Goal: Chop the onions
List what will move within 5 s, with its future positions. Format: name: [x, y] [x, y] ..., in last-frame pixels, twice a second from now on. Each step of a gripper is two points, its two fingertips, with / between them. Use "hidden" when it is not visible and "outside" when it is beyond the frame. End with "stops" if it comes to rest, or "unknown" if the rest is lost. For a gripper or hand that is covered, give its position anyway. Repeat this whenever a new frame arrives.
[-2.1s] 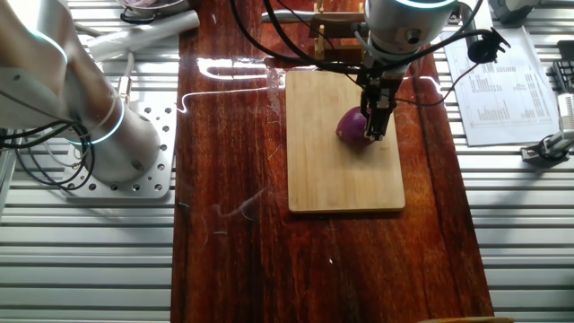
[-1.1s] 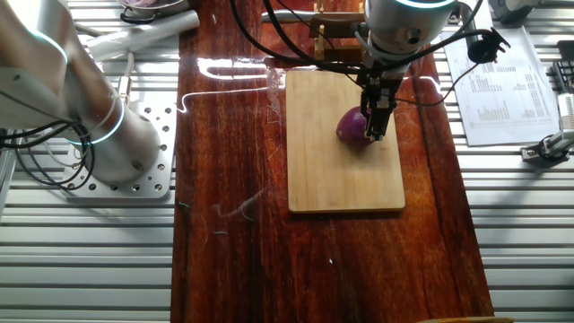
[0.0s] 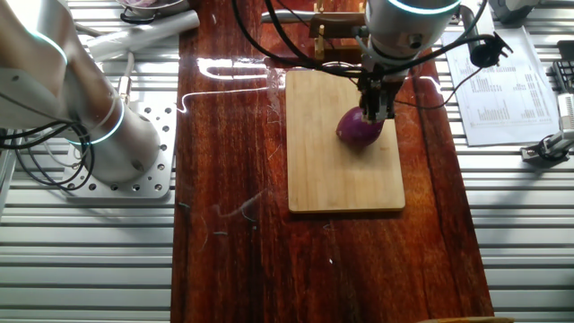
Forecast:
gripper: [365, 107]/[367, 123] [365, 115]/[365, 115] [365, 115]/[365, 115] [364, 115]/[364, 115] [365, 114]/[365, 114] [363, 115]/[363, 115] [360, 115]/[360, 115] [362, 115]/[362, 115] [361, 112]/[361, 112] [364, 79]/[364, 79] [363, 78]/[363, 78]

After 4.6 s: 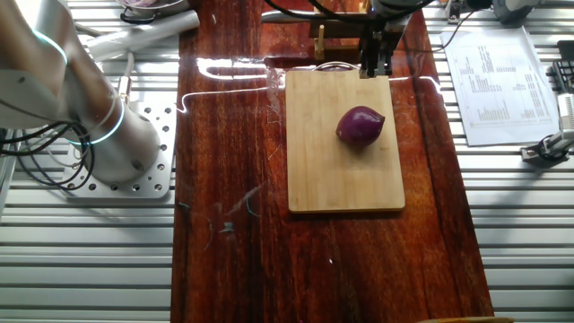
gripper: [364, 78]/[364, 78] [364, 76]/[364, 76] [365, 38]/[366, 46] [364, 33]/[364, 41] [363, 30]/[364, 37] [363, 18]/[363, 25] [363, 18]/[364, 30] outside/[361, 14] [357, 0]/[357, 15] [352, 1]/[352, 15] [349, 2]/[350, 16]

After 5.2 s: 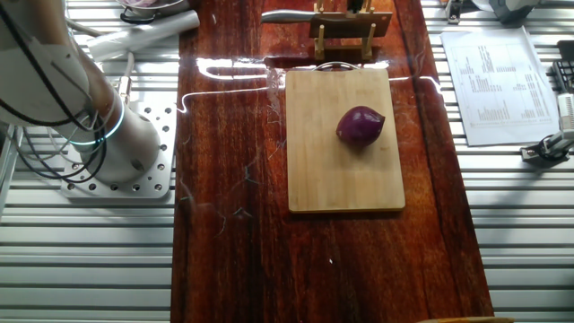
gripper: [349, 5]/[350, 19] [346, 10]/[347, 24] [345, 15]/[345, 28] [345, 18]/[346, 28] stops

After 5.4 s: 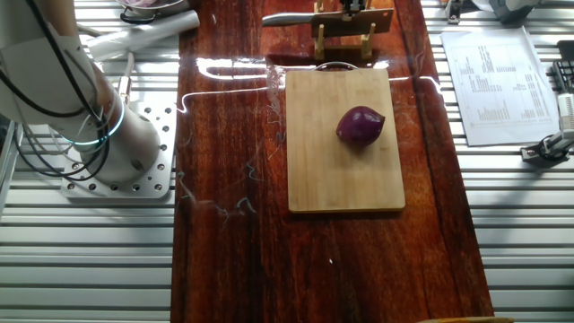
gripper: [345, 22]/[345, 22] [346, 23]/[346, 23] [344, 21]/[344, 26] [341, 16]/[342, 29] [342, 15]/[342, 21] [338, 15]/[338, 22] [335, 16]/[335, 23] [332, 17]/[332, 23] [332, 19]/[332, 25] stops

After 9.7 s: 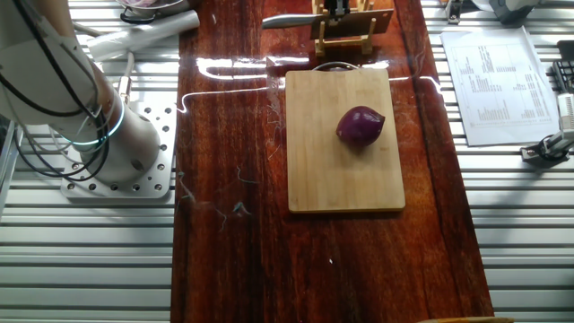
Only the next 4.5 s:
steel cleaver knife: [337, 22] [337, 20] [337, 21] [337, 23] [336, 12] [337, 3] [339, 1] [343, 4] [351, 34] [352, 41]
gripper: [332, 26]/[332, 26] [333, 28]/[333, 28] [332, 25]/[332, 25] [333, 27]/[333, 28] [334, 20]/[334, 20] [334, 1]/[334, 2] outside outside [345, 38]/[345, 38] [347, 43]/[347, 43]

